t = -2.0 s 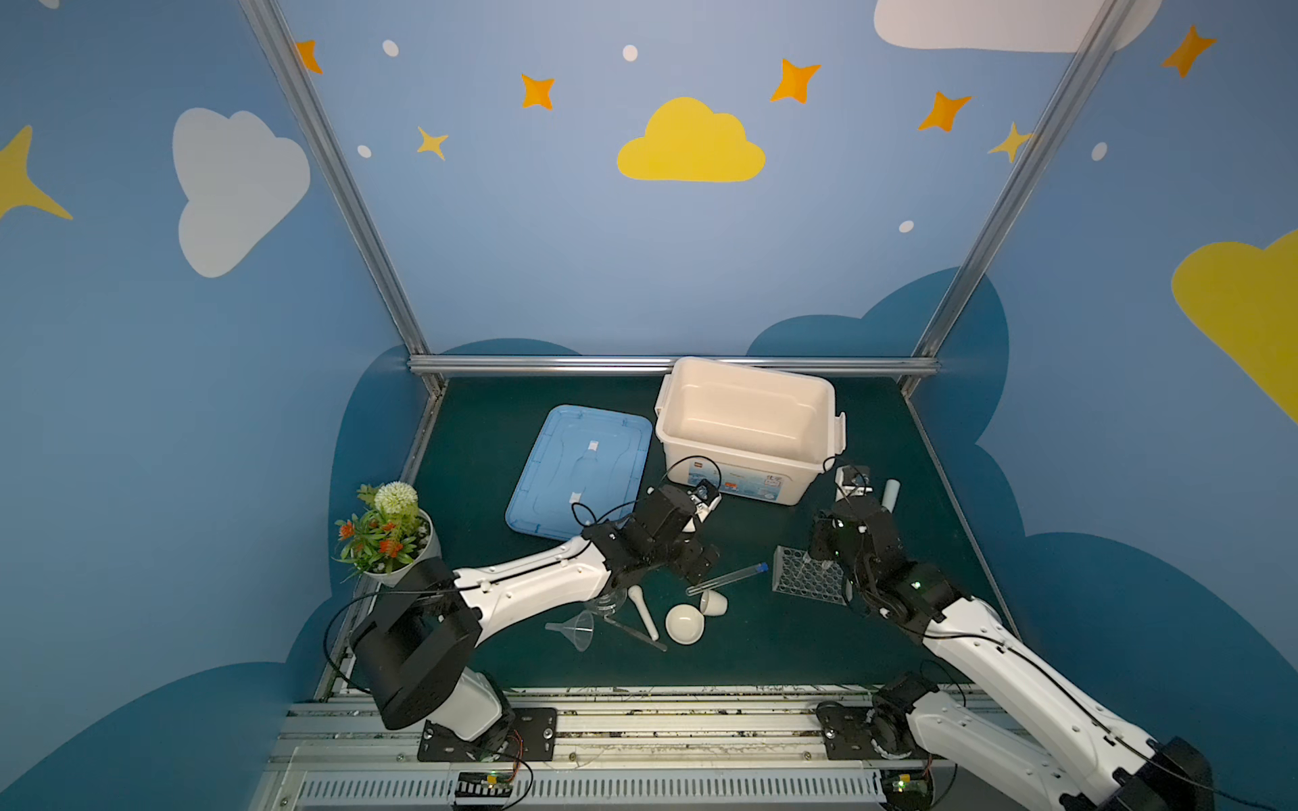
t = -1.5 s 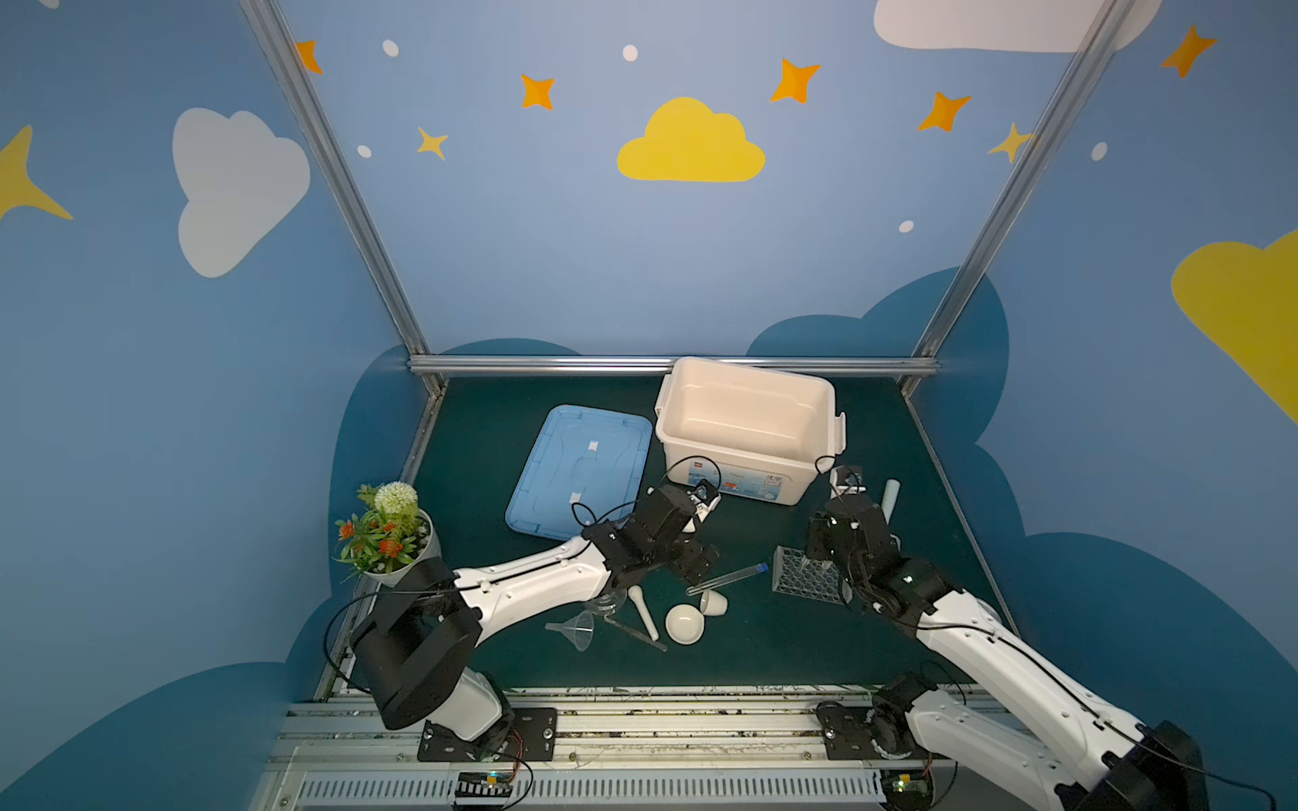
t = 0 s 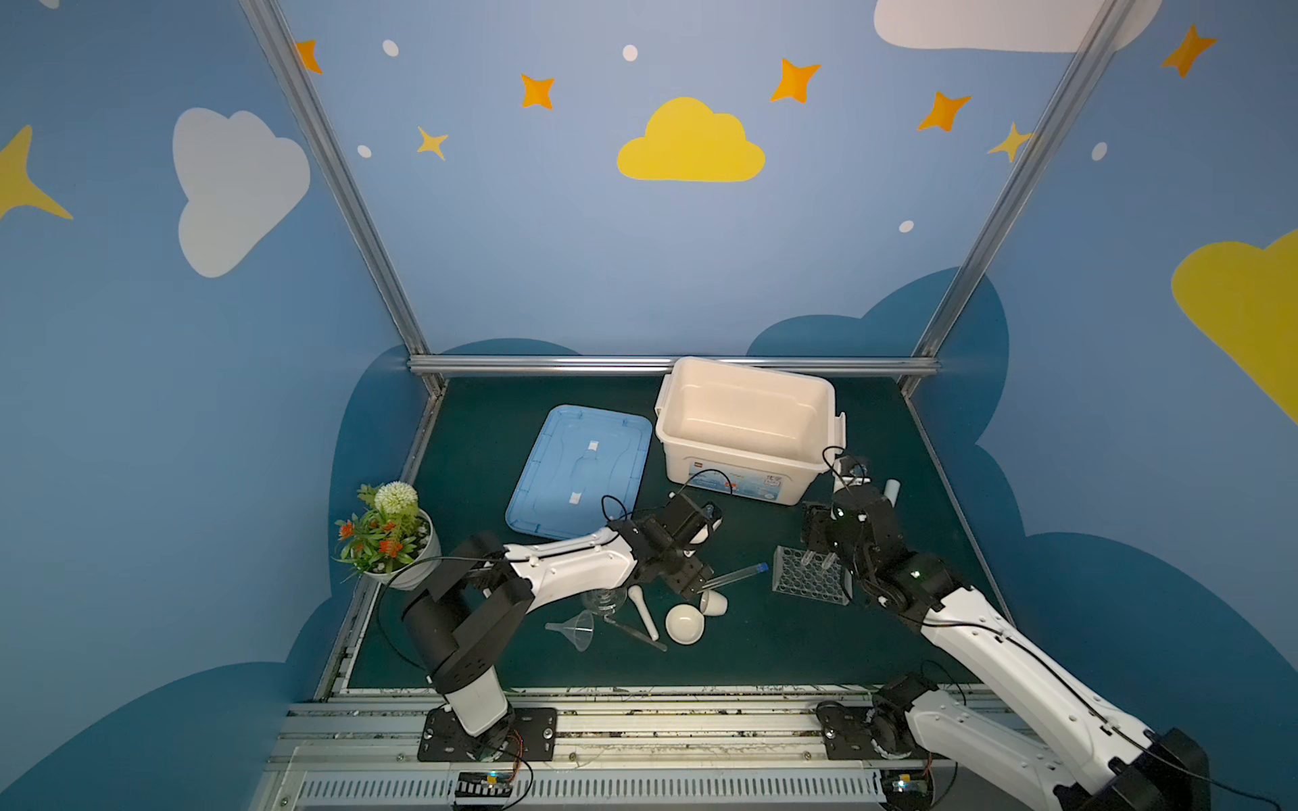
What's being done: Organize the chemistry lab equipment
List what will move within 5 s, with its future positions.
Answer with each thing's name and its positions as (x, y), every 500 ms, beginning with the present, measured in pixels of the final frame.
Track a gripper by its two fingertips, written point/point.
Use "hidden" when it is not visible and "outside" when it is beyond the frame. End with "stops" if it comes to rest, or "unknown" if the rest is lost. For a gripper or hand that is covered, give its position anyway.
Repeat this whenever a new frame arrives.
blue-capped test tube: (728, 578) (728, 578) (727, 576) (726, 574) (724, 569) (722, 564) (719, 558) (717, 550) (718, 545) (736, 519) (740, 519)
robot's left gripper: (670, 543)/(701, 574) (673, 554)/(699, 584) (673, 563)/(697, 591) (677, 566)/(695, 587) (681, 559)/(699, 578) (688, 556)/(704, 574) (695, 555)/(705, 567) (697, 556)/(701, 560) (697, 558)/(701, 562) (708, 537)/(712, 541) (712, 535)/(716, 541)
robot's right gripper: (807, 504)/(842, 507) (807, 505)/(842, 507) (807, 504)/(843, 508) (809, 504)/(845, 507) (810, 503)/(846, 507) (814, 502)/(850, 506) (816, 502)/(852, 507) (815, 502)/(851, 507) (797, 504)/(831, 507) (770, 495)/(799, 498) (765, 490)/(787, 497)

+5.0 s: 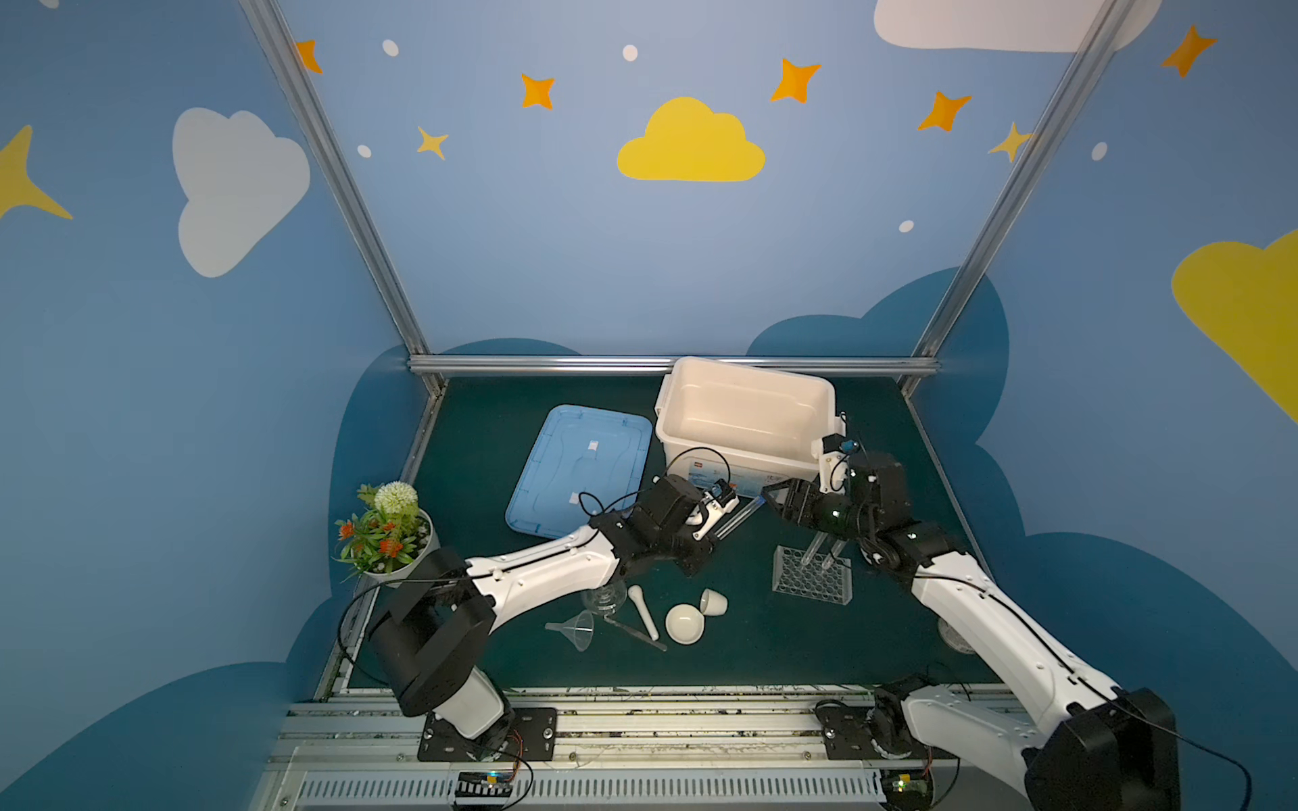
blue-capped test tube: (740, 519) (742, 519) (744, 517) (745, 517) (758, 522) (785, 529) (795, 534) (797, 540) stops
robot's left gripper: (712, 535)/(716, 541) (718, 534)/(723, 540) (722, 530)/(726, 536) (723, 529)/(728, 536) (699, 512)/(734, 549) (682, 511)/(721, 545) stops
robot's right gripper: (765, 490)/(787, 497) (762, 488)/(778, 494) (761, 486)/(770, 491) (762, 487)/(766, 490) (779, 490)/(782, 492) (796, 497)/(802, 497) (798, 501)/(805, 501) (797, 506)/(804, 506) stops

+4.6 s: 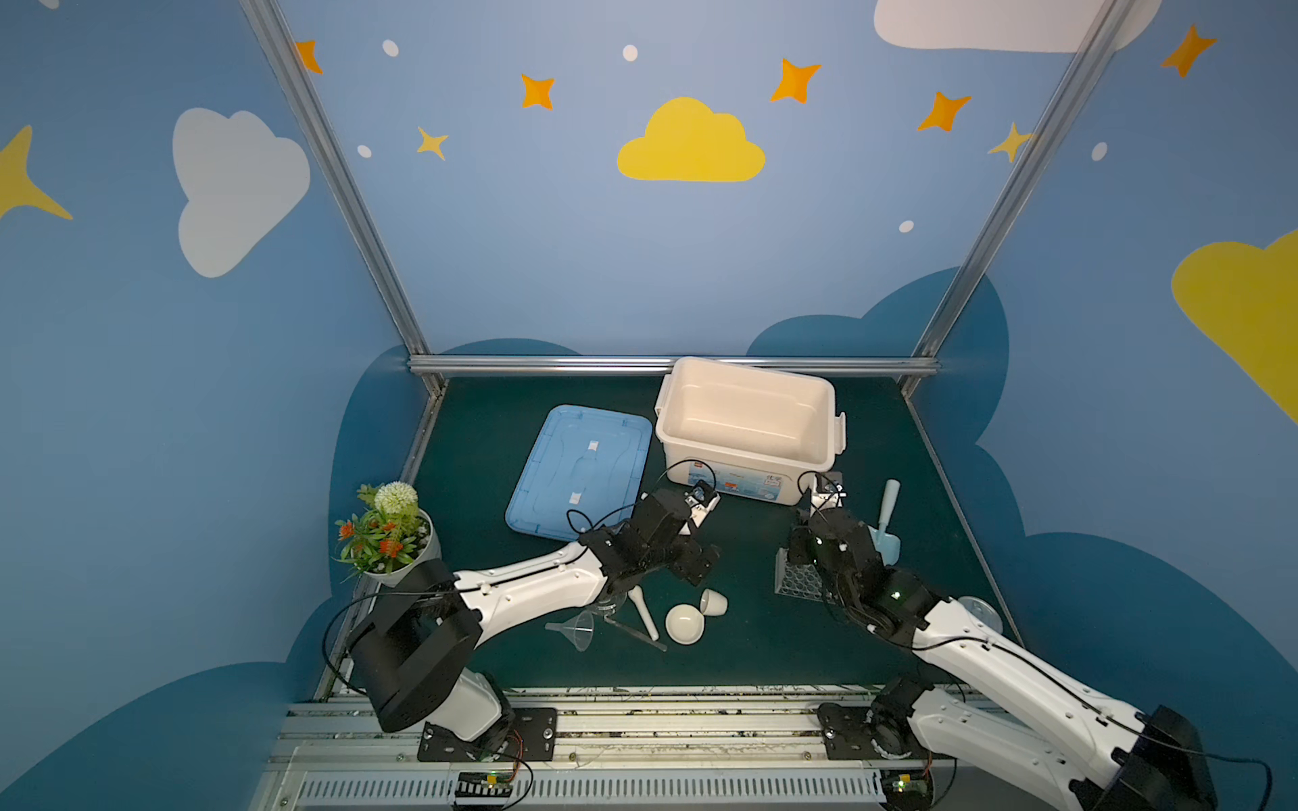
robot's left gripper: (678, 515)/(716, 549) (677, 517)/(716, 551) (677, 517)/(716, 550) (677, 517)/(716, 550) (676, 518)/(715, 551) (670, 518)/(710, 550) (655, 514)/(697, 543) (623, 512)/(670, 535) (571, 533)/(623, 547) (570, 556)/(619, 568) (580, 569)/(614, 575)
robot's right gripper: (801, 511)/(808, 511) (801, 513)/(808, 513) (799, 515)/(806, 515) (798, 516)/(809, 516) (788, 516)/(817, 516) (783, 511)/(824, 510) (773, 499)/(816, 497) (771, 490)/(813, 488) (794, 467)/(836, 472) (802, 466)/(842, 474) (807, 463)/(846, 472)

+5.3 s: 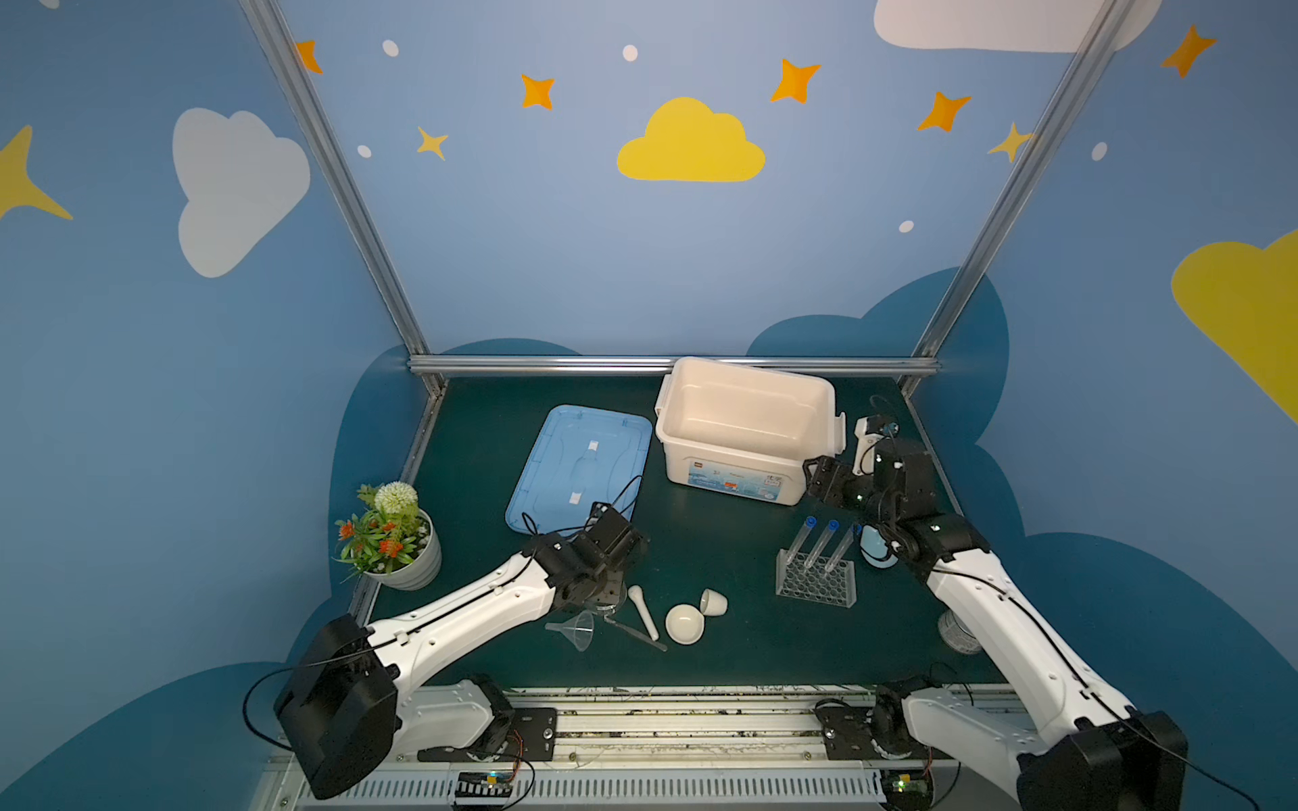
clear glass flask: (604, 594) (604, 594) (604, 594) (604, 592) (607, 584) (613, 562) (621, 520) (639, 468) (667, 423) (685, 398) (691, 400)
robot's left gripper: (583, 574)/(610, 579) (593, 575)/(607, 577) (592, 574)/(609, 577) (593, 577)/(606, 579) (599, 572)/(608, 574) (606, 549)/(615, 551) (612, 505)/(622, 507) (630, 447)/(639, 450) (663, 394)/(672, 397) (679, 372)/(687, 375) (681, 378)/(690, 381)

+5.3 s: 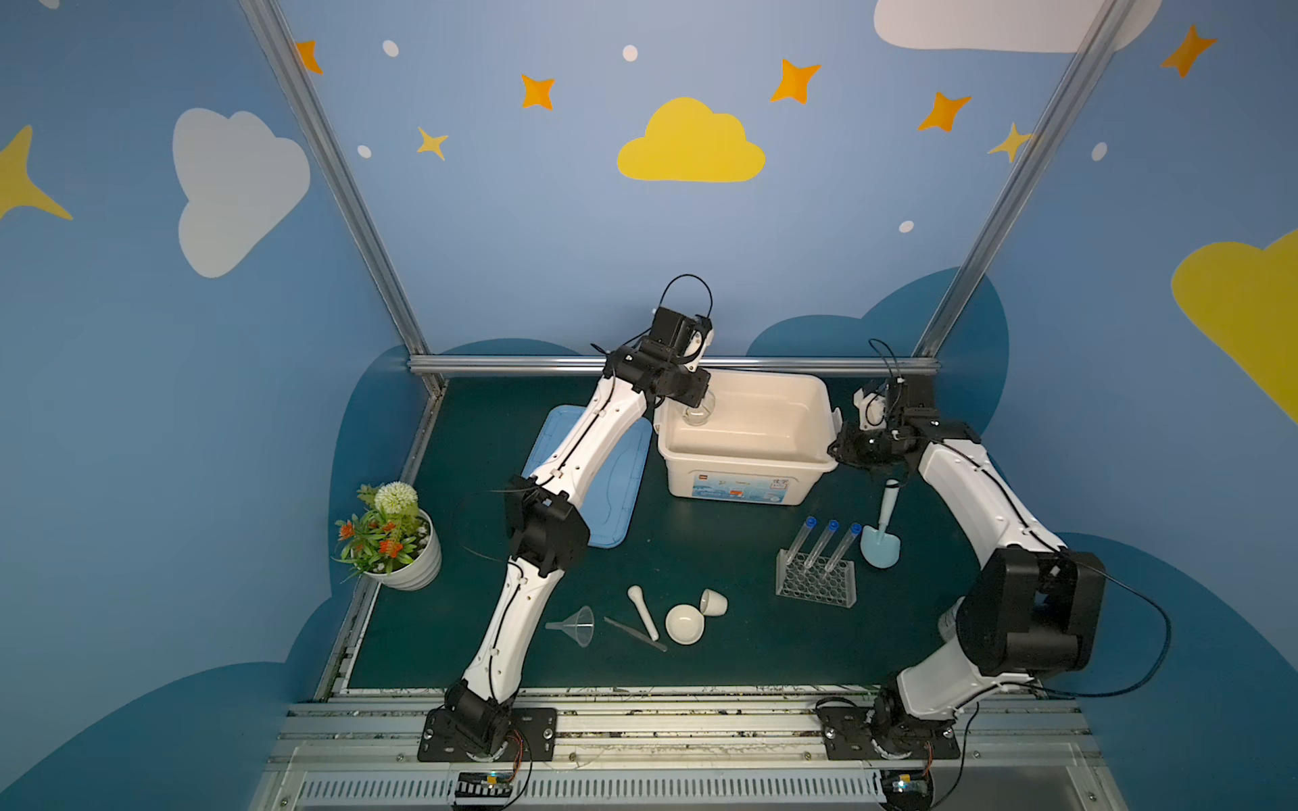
clear glass flask: (696, 403) (700, 422) (700, 424) (701, 428) (703, 431) (707, 433) (712, 436) (711, 434) (696, 435) (692, 440) (687, 440)
robot's left gripper: (690, 381)/(698, 384) (696, 400)/(704, 404) (697, 402)/(705, 406) (699, 406)/(705, 410) (702, 407)/(709, 412) (706, 411)/(712, 416) (720, 417)/(727, 422) (713, 408)/(720, 413) (701, 420)/(707, 425) (694, 419)/(700, 424) (686, 412)/(706, 427)

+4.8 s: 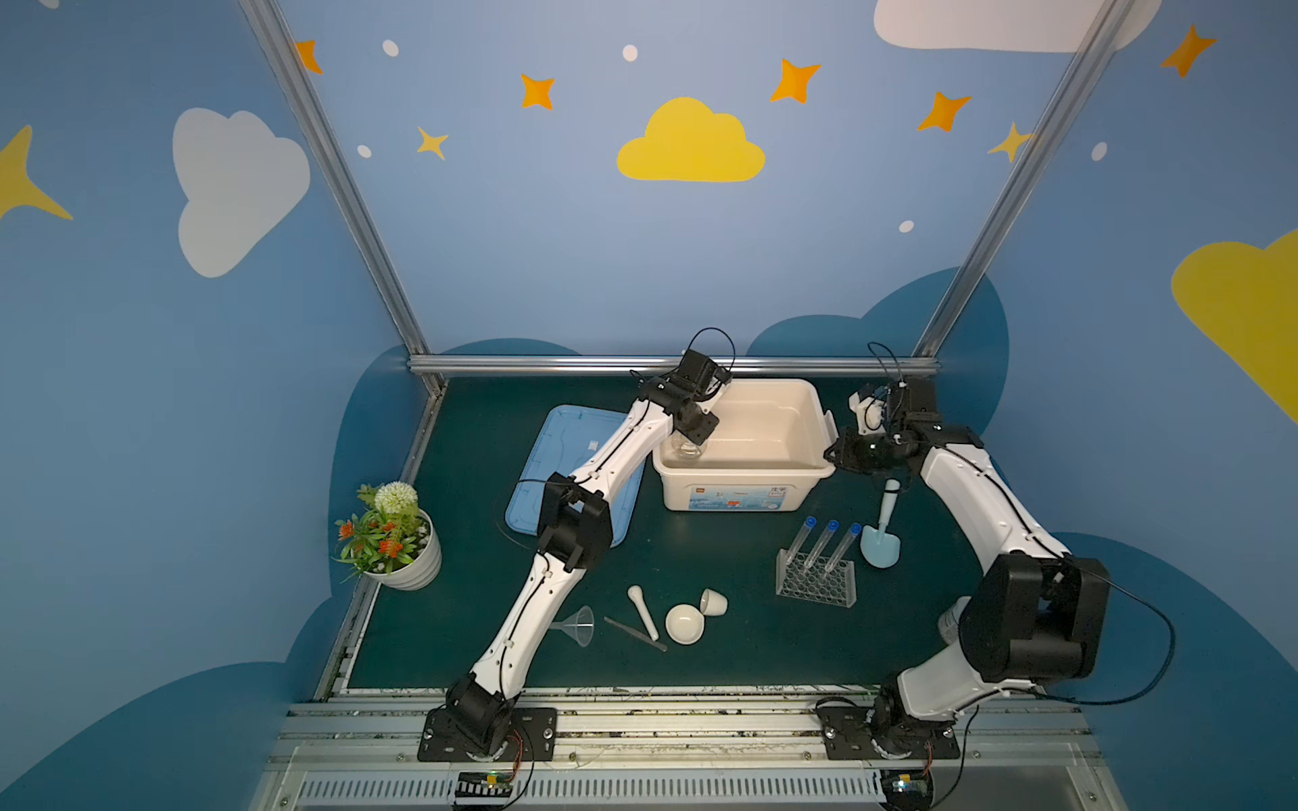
robot's left gripper: (689, 416)/(701, 426) (682, 405)/(716, 430) (672, 366)/(715, 387) (658, 420)/(701, 430) (644, 429)/(686, 435) (645, 430)/(686, 434) (621, 416)/(666, 424) (580, 457)/(627, 461) (571, 473)/(618, 476) stops
robot's right gripper: (826, 455)/(830, 456) (826, 455)/(830, 456) (826, 454)/(830, 456) (826, 454)/(830, 456) (826, 455)/(830, 456) (826, 450)/(843, 455) (797, 450)/(825, 453) (724, 557)/(755, 556) (709, 605)/(742, 608) (700, 609)/(730, 613) (704, 600)/(727, 603)

